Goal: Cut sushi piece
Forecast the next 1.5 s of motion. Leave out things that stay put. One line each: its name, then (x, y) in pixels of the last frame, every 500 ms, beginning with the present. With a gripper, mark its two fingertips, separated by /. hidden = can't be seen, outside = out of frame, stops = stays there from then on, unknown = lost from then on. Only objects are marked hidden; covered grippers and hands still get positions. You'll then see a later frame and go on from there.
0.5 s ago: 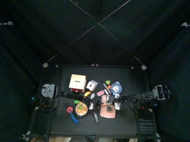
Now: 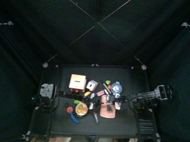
right gripper: (104, 103)/(104, 103) (105, 106)/(105, 106) (106, 107)/(106, 106) (106, 108)/(106, 107)

